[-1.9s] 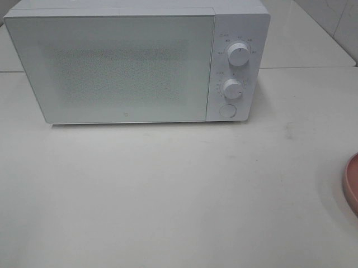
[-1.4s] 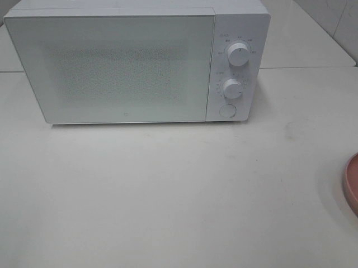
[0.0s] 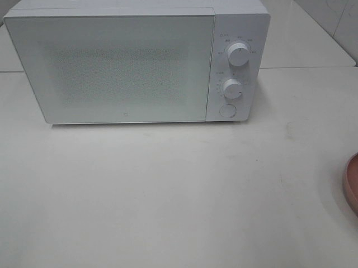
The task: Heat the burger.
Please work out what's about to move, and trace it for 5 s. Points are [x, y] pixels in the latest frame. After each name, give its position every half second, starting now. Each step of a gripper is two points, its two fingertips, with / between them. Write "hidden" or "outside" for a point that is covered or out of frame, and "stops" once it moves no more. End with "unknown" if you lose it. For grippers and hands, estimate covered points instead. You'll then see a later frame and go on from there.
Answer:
black robot gripper: outside [333, 88]/[334, 79] [306, 83]/[307, 75] [291, 90]/[293, 82] [268, 106]/[271, 101] [244, 122]/[249, 119] [241, 119]/[246, 117] [247, 119]/[250, 116] [258, 122]/[257, 118] [255, 138]/[254, 134] [242, 139]/[242, 135]

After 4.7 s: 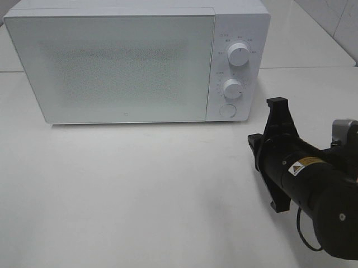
white microwave door: [120, 69] [120, 69] [120, 69] [120, 69] [120, 69] [120, 69] [116, 74] [96, 100] [82, 118] [80, 119] [79, 119]
black robot gripper: [251, 141]/[251, 136] [237, 138]/[237, 133] [233, 121]/[233, 117] [230, 114]/[230, 110] [227, 113]/[227, 108] [227, 113]/[227, 108] [226, 112]/[226, 108] [225, 112]/[225, 108] [225, 112]/[225, 107] [225, 110]/[225, 106] [217, 119]/[217, 114]

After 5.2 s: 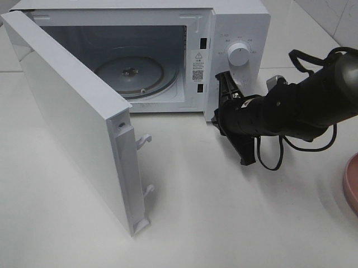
black robot gripper: [213, 123]/[213, 118] [210, 146]/[208, 143] [250, 158]/[251, 155] [289, 169]/[294, 167] [321, 182]/[331, 178] [340, 195]/[357, 188] [343, 212]/[357, 200] [332, 219]/[357, 205] [350, 215]/[357, 207] [357, 212]/[357, 208] [357, 211]/[357, 206]

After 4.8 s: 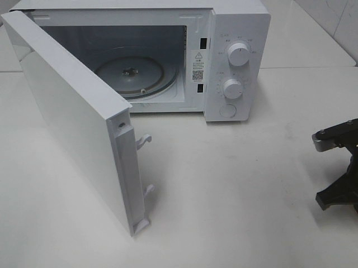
pink plate: hidden hidden hidden hidden hidden [337, 152] [319, 149] [286, 145] [257, 145] [223, 140] [219, 136]
burger: hidden hidden hidden hidden hidden [342, 123] [320, 121] [276, 119] [235, 122] [200, 117] [195, 114]
black robot gripper: [357, 212]/[357, 208] [357, 209]/[357, 204] [357, 205]/[357, 200] [357, 204]/[357, 199] [351, 198]/[352, 193] [342, 192]/[344, 186] [324, 184]/[325, 178] [301, 177]/[302, 170] [281, 175]/[281, 168] [257, 163]/[257, 156] [258, 153]/[258, 146]

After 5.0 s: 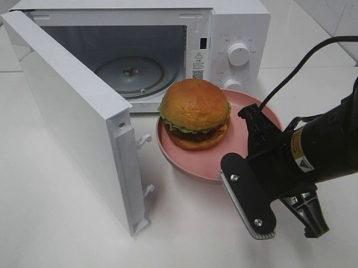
pink plate: [219, 136] [214, 140] [212, 138] [202, 123] [184, 117] [168, 111] [153, 102] [141, 92] [133, 82] [133, 76] [131, 71]
burger: [195, 114] [189, 119] [187, 118] [180, 103] [162, 98] [150, 94] [134, 87] [121, 78] [114, 66] [115, 61] [114, 55]
black robot gripper: [258, 153]/[258, 146] [260, 152]/[260, 145] [260, 149]/[260, 142] [249, 133]/[249, 127] [227, 126]/[227, 120] [209, 118]/[209, 112] [191, 108]/[191, 102] [174, 97]/[174, 91] [161, 87]/[161, 81] [156, 83]/[156, 77] [148, 80]/[148, 74]

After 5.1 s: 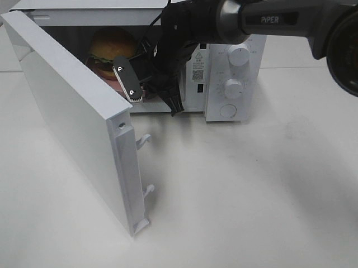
black robot gripper: [147, 80]/[147, 74] [144, 81]/[144, 74] [144, 85]/[142, 65] [145, 97]/[142, 58] [155, 110]/[151, 58] [175, 120]/[171, 64] [203, 132]/[199, 74] [227, 151]/[231, 91] [257, 172]/[280, 123] [302, 200]/[342, 153] outside

